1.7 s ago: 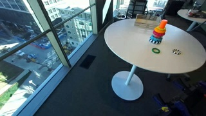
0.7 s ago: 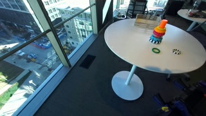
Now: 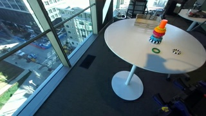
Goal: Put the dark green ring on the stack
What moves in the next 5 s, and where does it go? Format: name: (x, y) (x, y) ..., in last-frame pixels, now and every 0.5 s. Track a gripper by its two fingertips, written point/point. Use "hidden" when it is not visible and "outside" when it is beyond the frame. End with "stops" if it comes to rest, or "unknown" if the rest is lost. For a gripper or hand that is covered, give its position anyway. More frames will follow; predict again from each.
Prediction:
gripper: (190, 7)/(177, 13) (179, 19)/(167, 23) (175, 30)/(162, 32) (174, 38)/(162, 39) (170, 43)/(158, 44) (167, 45)/(156, 46) (167, 45)/(155, 46) (165, 46)/(153, 47) (163, 48)/(151, 49) (163, 49)/(151, 50) (161, 50)/(151, 51)

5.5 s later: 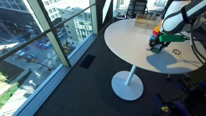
dark green ring: (156, 50) (158, 41) (161, 32) (165, 23) (167, 19) (166, 20) (164, 22) (162, 26) (162, 27) stops
gripper: (159, 50)/(151, 50) (162, 42)/(154, 42) (166, 32)/(158, 32) (170, 24)/(161, 23) (173, 20)/(164, 19) (172, 21)/(163, 20) (168, 23)/(160, 22) (168, 25)/(156, 24) (171, 27)/(159, 27) (181, 24)/(169, 27) (194, 19)/(180, 22)

